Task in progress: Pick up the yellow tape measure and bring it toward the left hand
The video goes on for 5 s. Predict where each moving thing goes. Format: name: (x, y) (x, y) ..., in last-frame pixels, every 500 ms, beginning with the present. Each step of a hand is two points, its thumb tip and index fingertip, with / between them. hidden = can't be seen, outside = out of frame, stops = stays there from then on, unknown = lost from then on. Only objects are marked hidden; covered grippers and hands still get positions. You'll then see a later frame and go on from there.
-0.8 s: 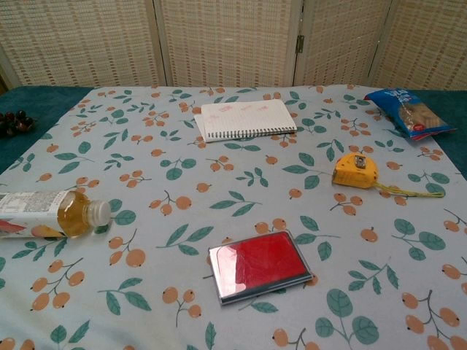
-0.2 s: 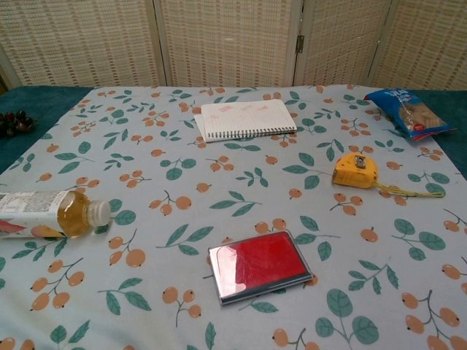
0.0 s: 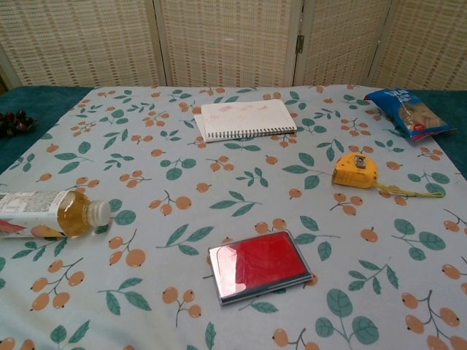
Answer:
yellow tape measure: (356, 171) (356, 171) (356, 171) (346, 167) (301, 142) (236, 121) (217, 133) (213, 140) stops
left robot hand: outside outside outside outside (104, 123)/(124, 36) (159, 112)/(175, 26) (204, 125)/(222, 43) (206, 128)/(221, 49) (202, 122)/(217, 50) (197, 118)/(205, 80) (196, 116)/(196, 104)
right robot hand: outside (396, 178)/(369, 134) (372, 183)/(348, 143) (350, 181)/(331, 148) (304, 155)/(293, 122) (238, 136)/(233, 98) (217, 147)/(213, 108) (212, 153)/(207, 114) stops

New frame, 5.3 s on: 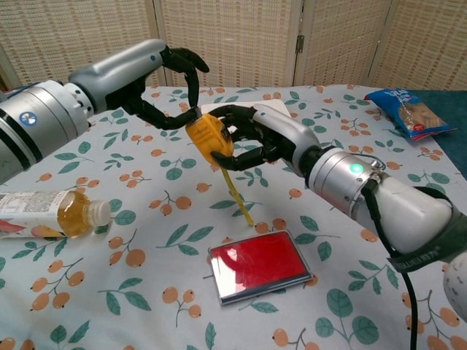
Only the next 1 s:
yellow tape measure: (210, 139) (222, 136) (276, 140)
left robot hand: (197, 112)/(194, 106) (171, 91)/(167, 87) (107, 65)/(103, 61)
right robot hand: (211, 153)/(207, 115) (225, 151)/(217, 115) (283, 156)/(269, 121)

